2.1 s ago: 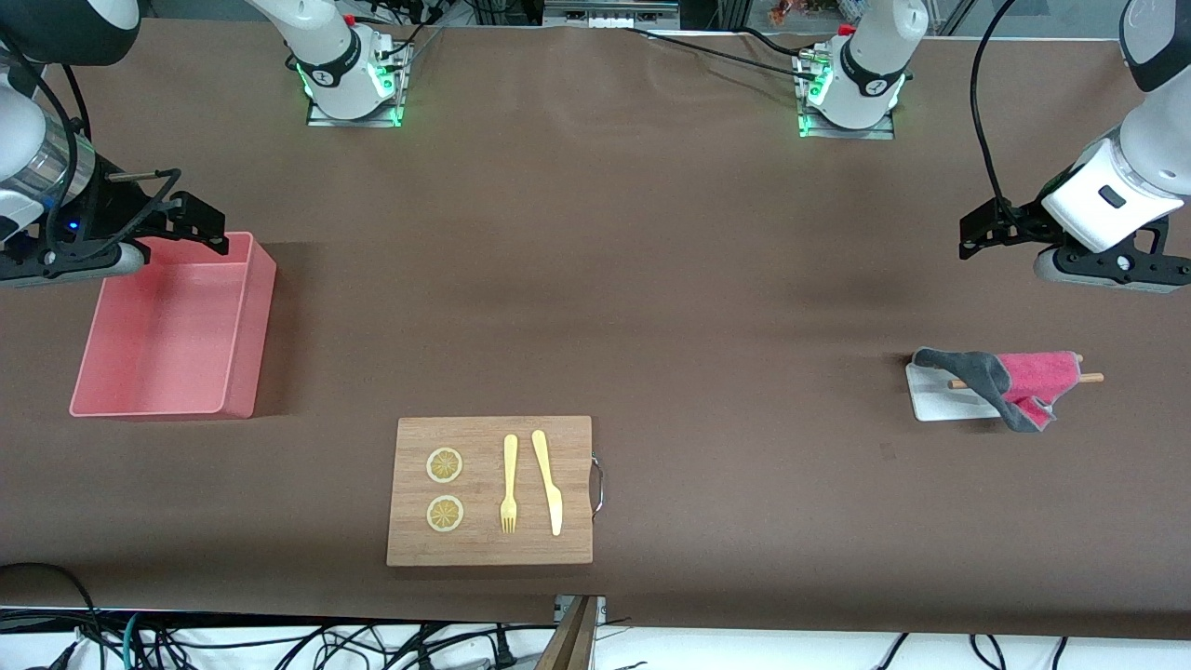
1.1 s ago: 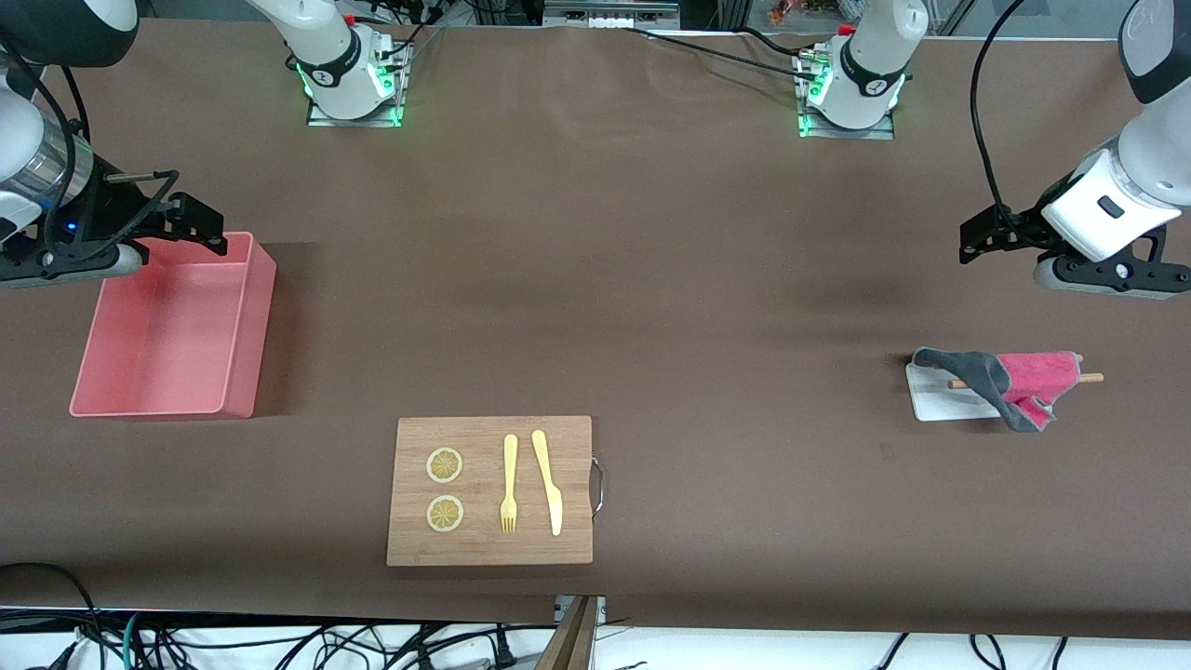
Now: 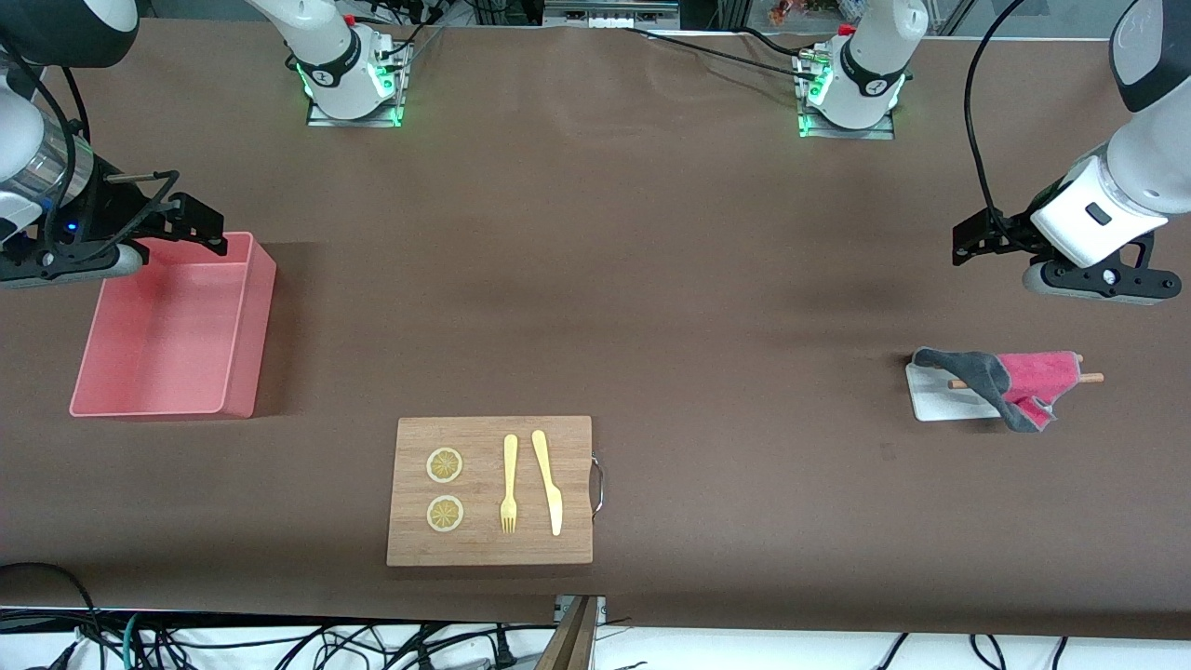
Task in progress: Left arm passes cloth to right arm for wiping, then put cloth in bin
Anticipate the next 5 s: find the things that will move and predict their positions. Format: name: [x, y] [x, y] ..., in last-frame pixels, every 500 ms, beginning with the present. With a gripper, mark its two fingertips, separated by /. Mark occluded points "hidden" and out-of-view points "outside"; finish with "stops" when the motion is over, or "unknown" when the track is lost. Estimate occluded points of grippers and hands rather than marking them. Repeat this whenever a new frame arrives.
robot's left gripper: [957, 258]/[1028, 266] [957, 258]/[1028, 266] [963, 262]/[1030, 268] [1024, 337]/[1076, 340] [1077, 430]/[1129, 440] [1054, 425]/[1092, 430] [1037, 426]/[1063, 429] [1020, 417]/[1035, 418] [1023, 415]/[1026, 415] [1029, 414]/[1029, 415] [1086, 403]/[1086, 404]

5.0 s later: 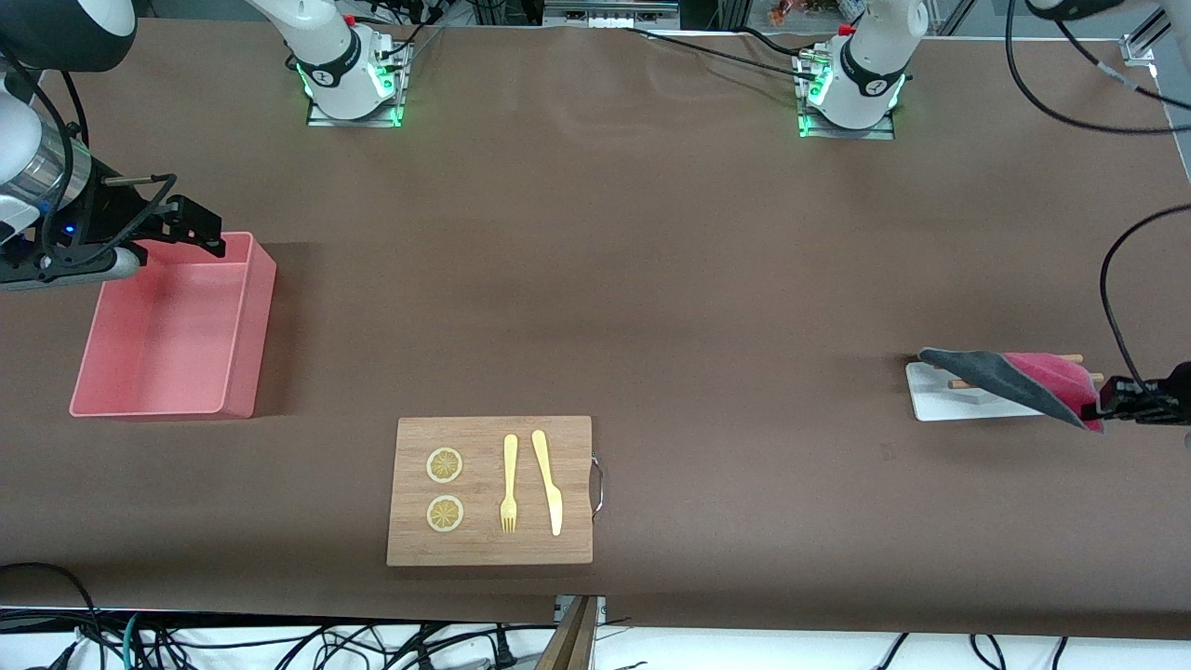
grey and pink cloth: [1025, 381] [1018, 323] [856, 297] [693, 271] [574, 276] [526, 246] [554, 280] [547, 274] stops
robot's left gripper: [1085, 410]/[1086, 410] [1058, 283]/[1059, 283] [869, 182]/[870, 183] [653, 149]/[654, 149] [536, 208]/[537, 208] [528, 221]/[529, 221] stops
robot's right gripper: [149, 258]/[220, 250] [149, 258]/[220, 250] [145, 259]/[216, 252] [132, 260]/[200, 255] [196, 240]/[256, 211] [312, 230]/[350, 176] [414, 260]/[448, 203] [490, 259]/[520, 205] [493, 267]/[525, 214] [507, 279]/[538, 228] [524, 268]/[534, 251]

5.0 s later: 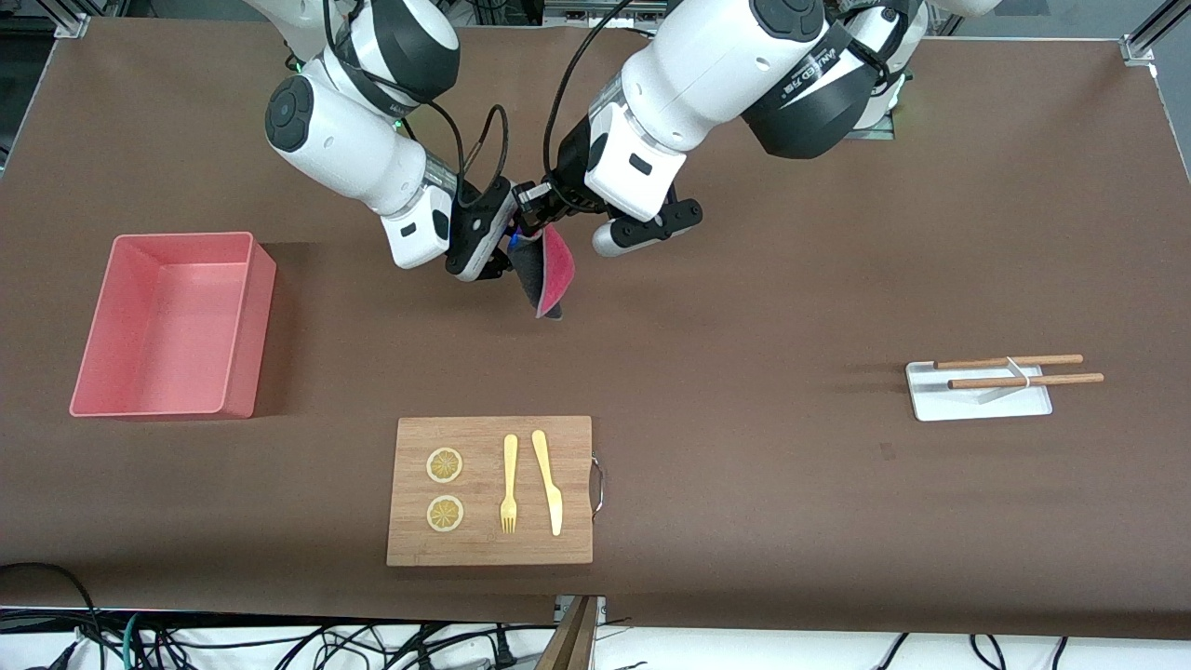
grey and pink cloth: [543, 270] [545, 273] [546, 273] [548, 273] [549, 278] [551, 283] [549, 287] [534, 288] [508, 300] [439, 320] [404, 334]
robot's left gripper: [523, 225]/[524, 225] [522, 226]/[523, 226] [522, 226]/[523, 226] [522, 226]/[523, 226] [525, 230]/[527, 230] [528, 233]/[529, 233] [528, 233]/[529, 233] [522, 229]/[525, 229] [504, 234]/[550, 222] [540, 249]/[602, 235] [651, 237]/[717, 241]
robot's right gripper: [523, 268]/[535, 250] [529, 260]/[530, 260] [529, 262]/[529, 262] [511, 283]/[533, 246] [512, 314]/[545, 262] [528, 307]/[546, 280] [538, 295]/[538, 294] [520, 287]/[521, 286] [486, 277]/[486, 276] [425, 273]/[426, 272] [340, 285]/[341, 284]

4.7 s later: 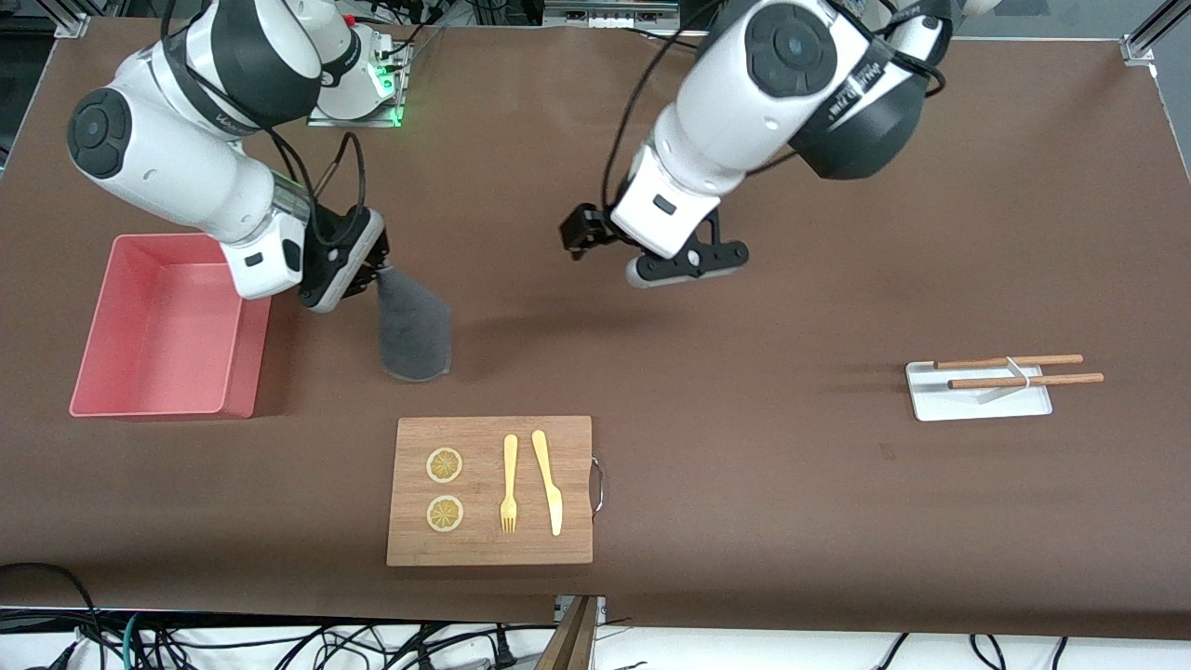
grey and pink cloth: [413, 328] [399, 338] [385, 348] [402, 364] [461, 371] [554, 363] [526, 364] [498, 365] [403, 364] [367, 356] [445, 356]
robot's left gripper: [576, 250]/[641, 242] [702, 217]/[769, 228] [839, 243]/[907, 264] [929, 265]/[997, 277] [947, 253]/[1017, 264] [946, 250]/[1016, 261] [946, 249]/[1016, 260] stops
robot's right gripper: [390, 279]/[390, 278] [330, 289]/[331, 289] [354, 339]/[354, 338] [427, 355]/[428, 355] [527, 348]/[528, 347] [626, 323]/[627, 323] [574, 350]/[575, 350] [473, 366]/[474, 366] [359, 355]/[360, 355] [323, 336]/[324, 336] [414, 337]/[415, 336]

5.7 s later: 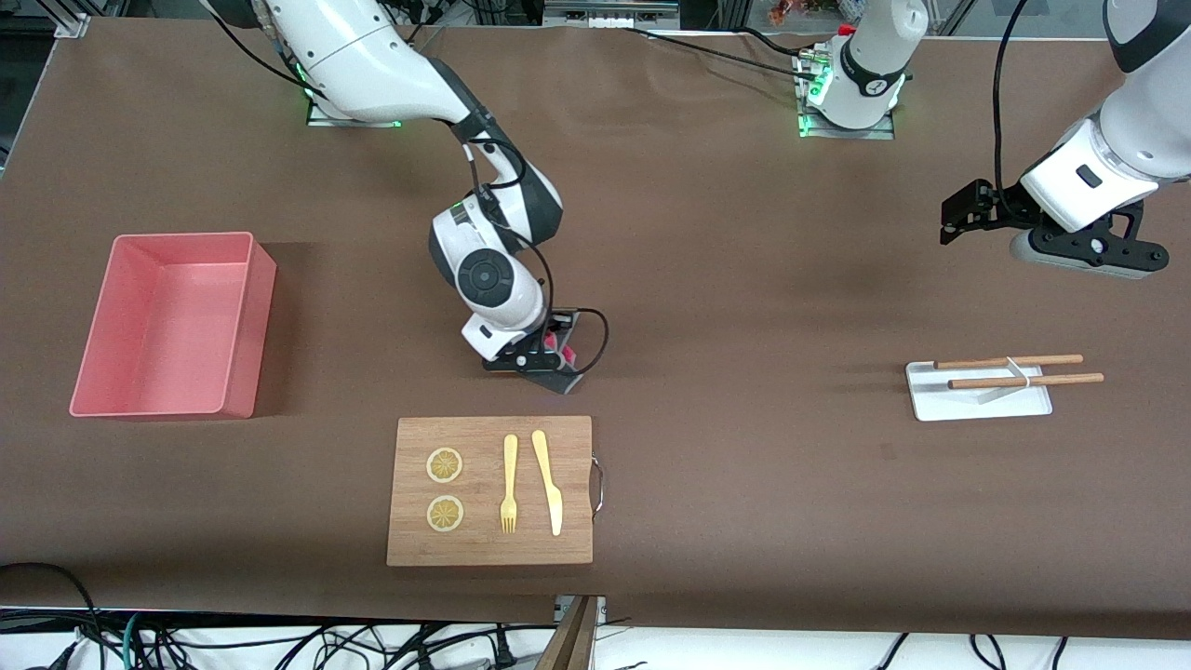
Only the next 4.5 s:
grey and pink cloth: [547, 357] [478, 362] [409, 366] [346, 343] [279, 320] [197, 295] [152, 287] [204, 322] [218, 331] [218, 331]
robot's right gripper: [541, 329]/[542, 329] [486, 355]/[487, 355] [380, 359]/[381, 359] [307, 329]/[308, 329] [239, 270]/[240, 270] [129, 231]/[130, 231] [110, 242]/[114, 240] [95, 266]/[140, 246] [84, 231]/[155, 217] [107, 170]/[182, 161]

